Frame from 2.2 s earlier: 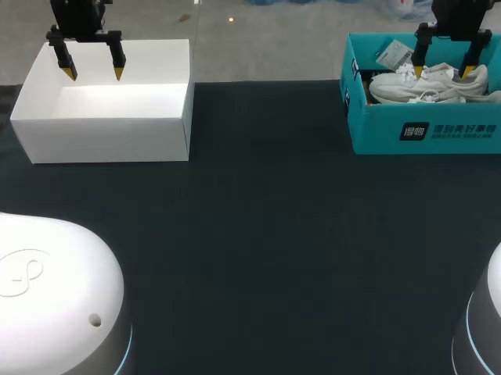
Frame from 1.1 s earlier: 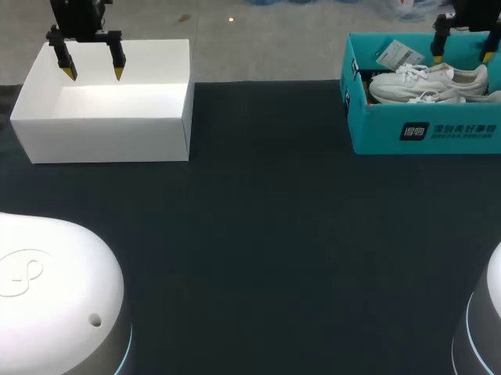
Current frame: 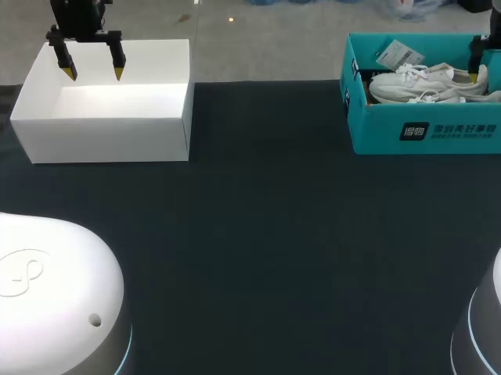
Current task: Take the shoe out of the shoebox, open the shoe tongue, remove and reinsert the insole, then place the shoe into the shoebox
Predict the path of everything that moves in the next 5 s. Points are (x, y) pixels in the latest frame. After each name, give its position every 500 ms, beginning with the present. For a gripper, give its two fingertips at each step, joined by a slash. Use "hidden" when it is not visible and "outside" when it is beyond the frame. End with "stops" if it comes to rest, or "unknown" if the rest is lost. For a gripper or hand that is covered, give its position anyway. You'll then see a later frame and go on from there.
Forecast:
white sneaker: (447, 109) (447, 109) (447, 109) (447, 109) (451, 93) (455, 77) (459, 56) (467, 23) (470, 18) (459, 38) (429, 84)
robot's right gripper: (477, 81)/outside (482, 87)/outside (476, 103)/outside (475, 111)/outside (492, 113)/outside outside outside outside outside outside outside

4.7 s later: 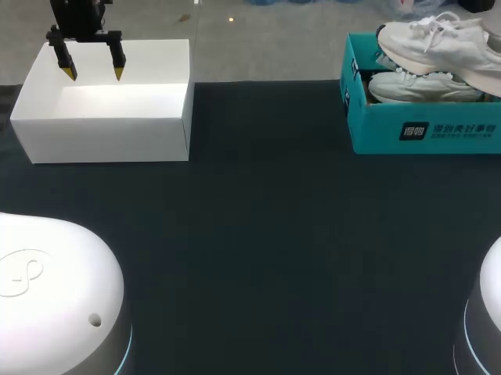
white sneaker: (449, 53) (411, 112) (373, 170) (336, 227) (311, 253) (289, 266) stops
black and blue insole: hidden hidden hidden (342, 226) (316, 252) (295, 264) (290, 266) stops
robot's right gripper: outside (483, 114)/(488, 114) (445, 175)/(451, 175) (417, 213)/(423, 212) (389, 239)/(394, 238) (364, 253)/(369, 253) (357, 260)/(365, 259) (337, 247)/(378, 243) (347, 237)/(389, 223) (377, 247)/(401, 221) (388, 242)/(392, 211)

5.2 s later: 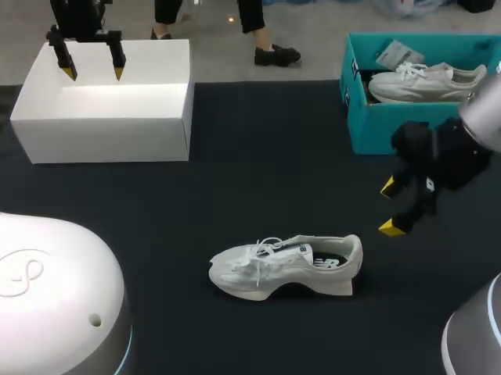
robot's left gripper: (77, 79)/(117, 79) (77, 79)/(117, 79) (77, 79)/(117, 79) (77, 79)/(117, 79) (77, 79)/(117, 79) (77, 79)/(117, 79) (77, 79)/(117, 79) (77, 79)/(117, 79) (89, 89)/(131, 89) (143, 129)/(184, 124) (199, 151)/(241, 150)
robot's right gripper: (385, 232)/(386, 198) (380, 240)/(380, 201) (394, 260)/(394, 224) (371, 272)/(371, 235) (356, 278)/(355, 241) (339, 288)/(336, 252) (334, 287)/(332, 255) stops

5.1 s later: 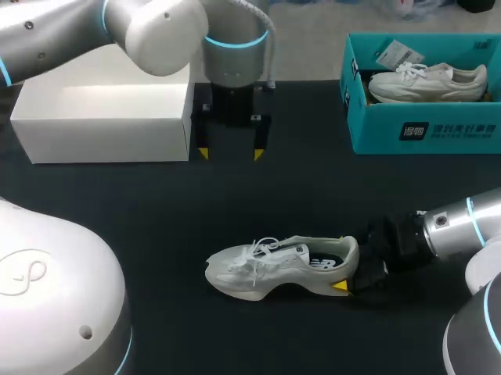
robot's left gripper: (209, 155)/(251, 156) (234, 178)/(277, 180) (234, 177)/(277, 179) (262, 211)/(306, 215) (285, 241)/(328, 247) (280, 248)/(323, 253) (268, 245)/(310, 251) (271, 250)/(312, 257) (266, 248)/(299, 254) (285, 252)/(288, 253) (262, 255)/(265, 254)

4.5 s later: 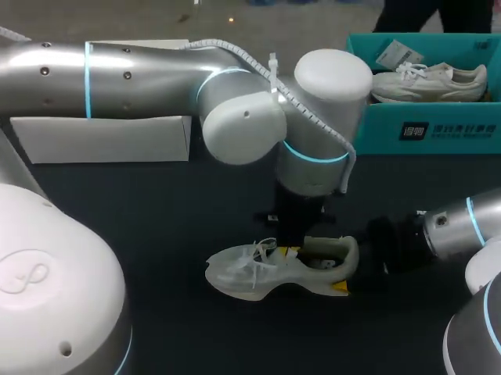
robot's left gripper: (285, 252)/(288, 253) (262, 255)/(265, 254) (224, 258)/(226, 257) (221, 252)/(238, 248) (242, 228)/(283, 233) (261, 214)/(293, 237) (299, 211)/(308, 231) (310, 223)/(310, 224) (314, 241)/(314, 242) (320, 256)/(320, 256) (315, 270)/(315, 271)

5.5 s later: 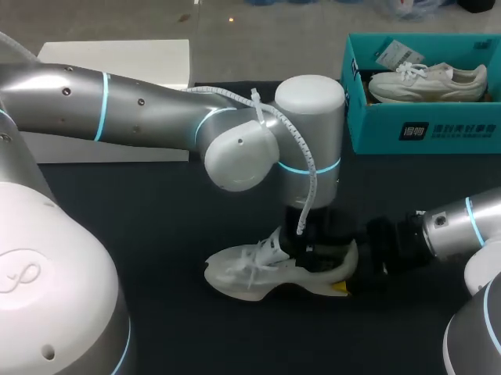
black and blue insole: (287, 267) hidden hidden (287, 266) (288, 264) (289, 262) (291, 258) (292, 253) (291, 246) (295, 248) (297, 253)
robot's left gripper: (304, 274)/(304, 278) (306, 270)/(303, 284) (306, 267)/(304, 281) (306, 266)/(305, 271) (306, 267)/(306, 268) (306, 261)/(307, 263) (308, 251)/(308, 253) (314, 242)/(314, 243) (304, 235)/(304, 236) (308, 236)/(308, 246) (305, 232)/(307, 262)

